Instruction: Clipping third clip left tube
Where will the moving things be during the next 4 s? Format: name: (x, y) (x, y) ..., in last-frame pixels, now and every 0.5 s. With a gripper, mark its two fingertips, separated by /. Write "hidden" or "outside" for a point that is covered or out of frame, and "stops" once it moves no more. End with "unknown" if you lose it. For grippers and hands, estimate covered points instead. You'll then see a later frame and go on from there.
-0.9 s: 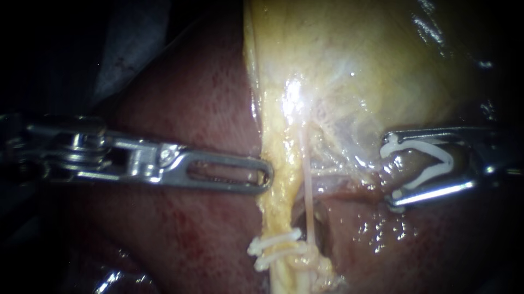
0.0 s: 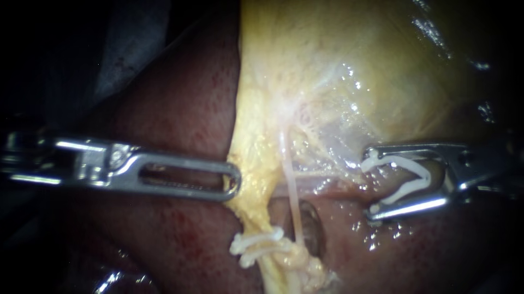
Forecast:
white surgical clip: (395, 183) (355, 212) (315, 236) (286, 235) (261, 237) (246, 241) (241, 240) (245, 236) (249, 231)
left gripper: (240, 182)/(237, 177) (242, 186)/(239, 181) (245, 189)/(241, 184) (248, 191)/(244, 186) stops
right gripper: (363, 154)/(368, 220) (325, 182)/(324, 248) (288, 206)/(283, 272) (261, 209)/(253, 269) (235, 213)/(229, 271) (223, 216)/(214, 276) (218, 224)/(209, 266) (219, 226)/(214, 253) (221, 226)/(220, 243)

